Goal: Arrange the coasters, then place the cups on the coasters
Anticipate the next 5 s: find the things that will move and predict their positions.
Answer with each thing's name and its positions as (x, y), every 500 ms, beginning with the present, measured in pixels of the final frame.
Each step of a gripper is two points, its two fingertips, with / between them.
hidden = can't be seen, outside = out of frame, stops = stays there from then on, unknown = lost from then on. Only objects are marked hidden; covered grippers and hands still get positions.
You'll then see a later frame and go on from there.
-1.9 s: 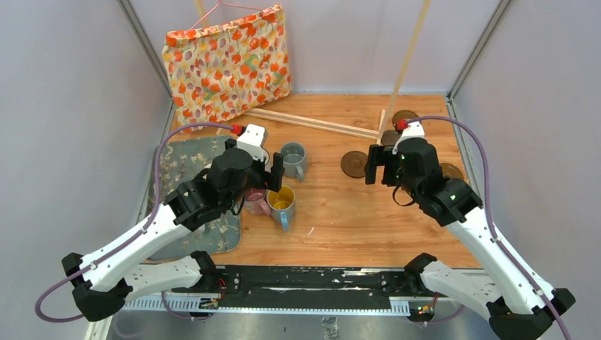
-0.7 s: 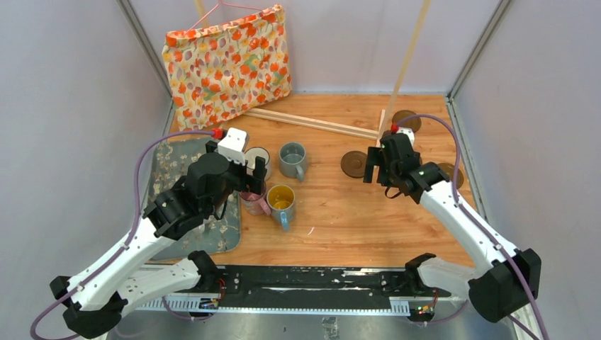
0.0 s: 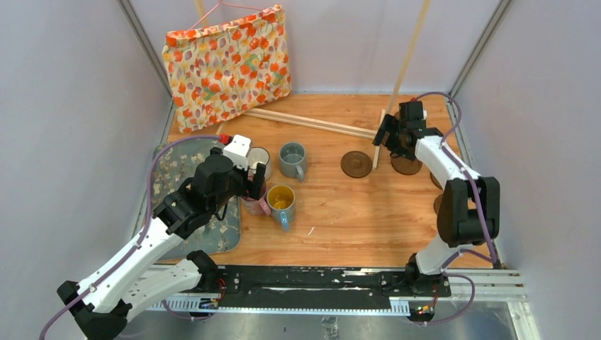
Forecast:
large brown wooden coaster: (407, 162) (407, 162) (407, 162) (407, 162) (405, 164) (389, 188) (359, 200) (336, 198) stops
robot's right gripper: (377, 143)/(401, 153) (388, 137)/(410, 149) (394, 146)/(413, 160) (389, 148)/(408, 162) (384, 151)/(404, 164) (372, 176)/(393, 188) (332, 199)/(356, 204) (307, 194)/(330, 197) (314, 180)/(340, 182) (354, 160)/(379, 168) (399, 154)/(422, 169)

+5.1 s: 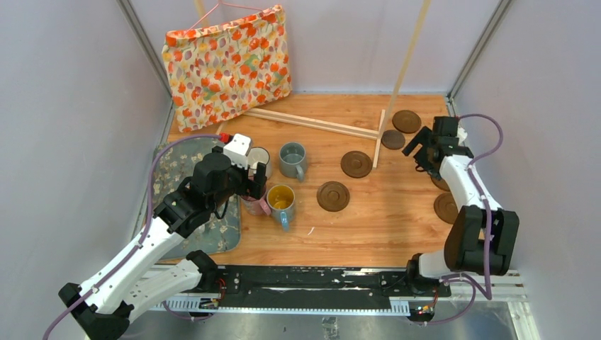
large brown wooden coaster: (447, 177) (447, 177) (450, 174) (451, 173) (451, 174) (452, 173) (443, 172) (413, 181) (383, 192) (373, 199) (373, 200)
robot's right gripper: (408, 154)/(430, 171) (422, 164)/(440, 183) (426, 161)/(442, 180) (444, 155)/(460, 176) (441, 154)/(455, 175) (439, 150)/(454, 170) (424, 152)/(442, 169) (389, 165)/(410, 178) (356, 182)/(379, 191) (348, 191)/(371, 199) (351, 190)/(375, 199)

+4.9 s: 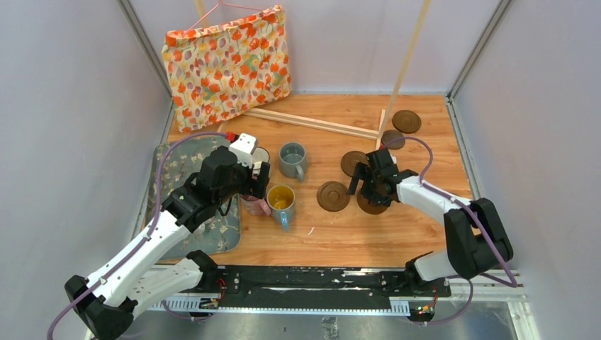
large brown wooden coaster: (450, 208) hidden (450, 208) (450, 208) (450, 208) (450, 208) (450, 208) (432, 209) (413, 214) (391, 224) (369, 234)
robot's right gripper: (350, 192)/(374, 200) (354, 188)/(378, 197) (358, 185)/(382, 194) (367, 181)/(392, 190) (419, 182)/(441, 201) (436, 189)/(454, 212) (436, 184)/(451, 207) (416, 183)/(433, 202) (391, 195)/(410, 214) (370, 206)/(390, 222) (341, 223)/(364, 235)

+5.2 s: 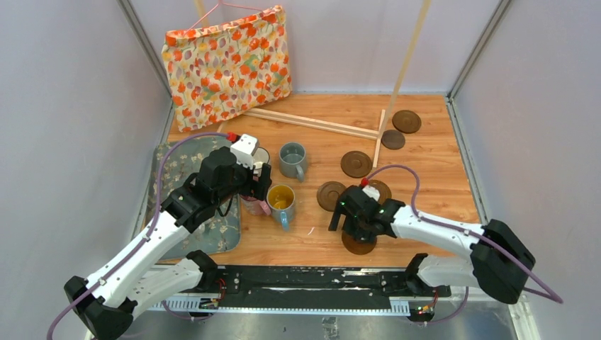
large brown wooden coaster: (359, 239) (341, 237) (340, 237) (340, 237) (338, 237) (329, 236) (312, 236) (306, 235) stops
robot's right gripper: (330, 228)/(355, 236) (308, 233)/(334, 235) (337, 228)/(366, 229) (361, 237)/(389, 240) (362, 236)/(389, 239) (350, 236)/(377, 238) (330, 233)/(356, 234) (329, 224)/(355, 226) (375, 176)/(399, 188) (412, 133)/(426, 146) (414, 119)/(414, 119)

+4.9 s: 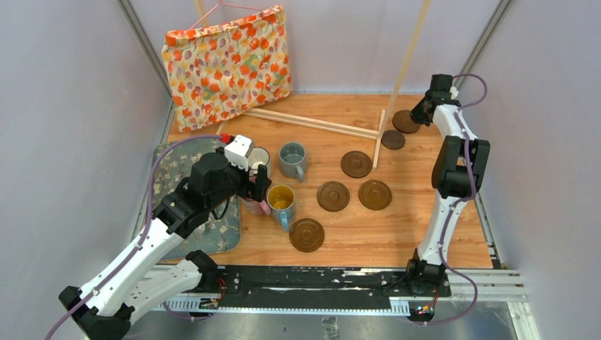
large brown wooden coaster: (406, 121) (407, 122) (414, 143) (423, 172) (417, 205) (403, 218) (387, 227) (372, 235) (367, 237) (358, 236) (356, 236)
robot's right gripper: (414, 118)/(414, 118) (410, 124)/(410, 124) (421, 136)/(421, 136) (427, 176)/(427, 176) (421, 212)/(421, 213) (404, 223)/(404, 223) (382, 236)/(382, 236) (366, 237)/(366, 237) (365, 237)/(365, 237) (354, 233)/(354, 233) (358, 232)/(358, 232)

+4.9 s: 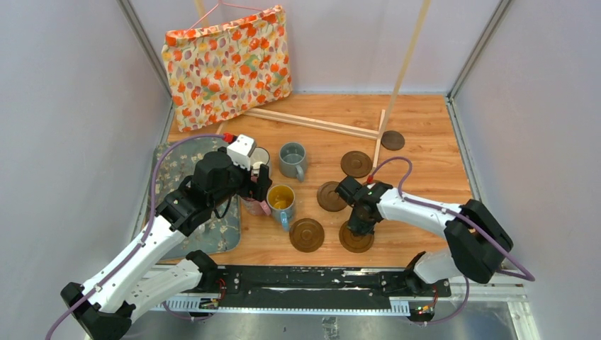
small dark wooden coaster: (393, 140) (393, 140) (393, 140) (393, 140) (393, 140) (393, 140) (393, 142) (401, 159) (409, 186) (409, 213) (408, 234)
robot's right gripper: (357, 232)/(357, 232) (357, 229)/(357, 229) (361, 201)/(365, 203) (387, 173)/(407, 186) (401, 141)/(414, 153) (393, 123)/(398, 128) (396, 140)/(396, 140) (408, 158)/(408, 158) (415, 186)/(415, 186) (417, 216)/(417, 216) (414, 236)/(414, 236)

